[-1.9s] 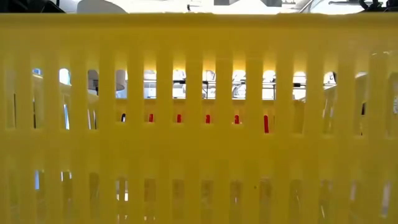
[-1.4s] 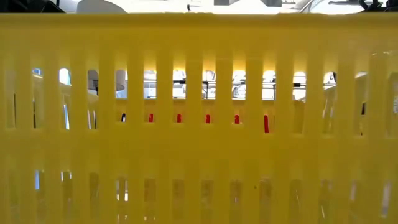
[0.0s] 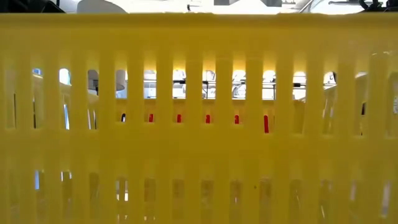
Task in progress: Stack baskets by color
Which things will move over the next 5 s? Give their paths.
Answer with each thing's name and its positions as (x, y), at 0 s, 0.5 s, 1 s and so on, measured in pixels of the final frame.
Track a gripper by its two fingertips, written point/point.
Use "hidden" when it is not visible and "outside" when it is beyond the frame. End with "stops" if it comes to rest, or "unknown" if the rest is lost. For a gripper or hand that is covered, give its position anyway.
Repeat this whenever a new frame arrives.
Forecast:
left gripper: (53, 65)/(72, 59) (53, 65)/(72, 59) (53, 65)/(72, 59) (53, 65)/(72, 59) (56, 67)/(74, 62) (68, 77)/(80, 71) (71, 80)/(81, 74) stops
right gripper: (335, 80)/(345, 84) (335, 80)/(345, 84) (335, 80)/(345, 84) (335, 80)/(345, 84) (340, 73)/(352, 76) (343, 67)/(359, 70) (344, 62)/(366, 65) (341, 63)/(370, 66) (319, 68)/(353, 71) (300, 88)/(332, 91) (287, 110)/(318, 113)

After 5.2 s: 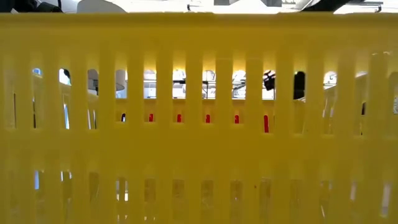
small red basket: hidden hidden hidden hidden (282, 78) (266, 56) (242, 30) (218, 26) (211, 45) (210, 66) (209, 78)
right gripper: (283, 118)/(314, 121) (281, 131)/(306, 134) (284, 133)/(297, 134) (287, 108)/(295, 109) (284, 72)/(292, 73) (272, 52)/(279, 54) (251, 32)/(258, 33) (227, 29)/(235, 31) (217, 46)/(224, 48) (213, 62)/(220, 63) (210, 73)/(218, 74)

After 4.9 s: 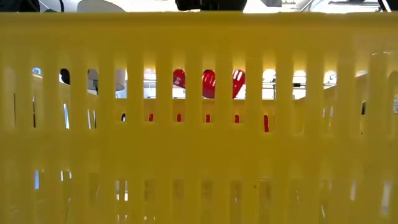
left gripper: (71, 87)/(81, 81) (71, 87)/(81, 81) (71, 87)/(81, 81) (71, 87)/(81, 81) (71, 87)/(81, 80) (70, 81)/(81, 75) (64, 66)/(80, 60) (55, 53)/(79, 47) (54, 45)/(82, 41) (47, 44)/(78, 40) (33, 51)/(64, 47)
right gripper: (210, 70)/(218, 71) (208, 84)/(218, 85) (206, 98)/(218, 98) (204, 112)/(218, 112) (203, 100)/(223, 99) (216, 82)/(237, 77) (232, 72)/(254, 68) (233, 61)/(259, 61) (233, 58)/(260, 58) (235, 54)/(263, 55) (239, 50)/(266, 51)

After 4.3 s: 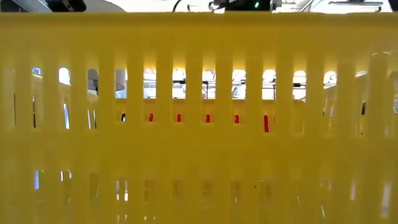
small gray basket: hidden hidden hidden hidden hidden hidden (58, 81) (86, 68) (113, 55) (136, 50) (155, 51)
left gripper: (53, 40)/(84, 37) (38, 48)/(70, 44) (24, 56)/(55, 51) (13, 65)/(45, 58) (17, 78)/(49, 70) (27, 78)/(49, 72) (51, 63)/(60, 60) (74, 54)/(82, 51) (97, 44)/(104, 41) (116, 40)/(124, 37) (134, 40)/(141, 37)
right gripper: (233, 56)/(261, 56) (238, 52)/(265, 53) (242, 47)/(268, 49) (246, 44)/(271, 47) (246, 44)/(271, 47) (246, 44)/(271, 47) (246, 43)/(271, 46) (246, 42)/(271, 45) (246, 41)/(271, 44) (237, 28)/(255, 31) (222, 7)/(230, 11)

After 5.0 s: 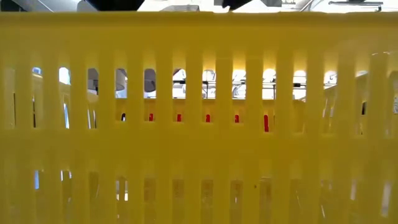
small gray basket: (155, 51) (152, 55) (149, 58) (146, 61) (146, 61) (150, 59) (155, 57) (159, 58) (184, 60) hidden hidden
left gripper: (134, 40)/(141, 37) (129, 43)/(137, 40) (125, 45)/(132, 42) (121, 47)/(129, 44) (121, 47)/(129, 44) (124, 47)/(133, 44) (127, 47)/(139, 43) (127, 47)/(149, 41) (123, 47)/(152, 40) (114, 49)/(145, 43) (110, 51)/(141, 45)
right gripper: (222, 7)/(230, 11) (206, 7)/(215, 12) (191, 6)/(199, 13) (177, 9)/(187, 17) (171, 27)/(187, 31) (171, 40)/(185, 43) (175, 48)/(184, 50) (180, 50)/(188, 51) (200, 50)/(208, 51) (226, 40)/(234, 41) (234, 47)/(241, 49)

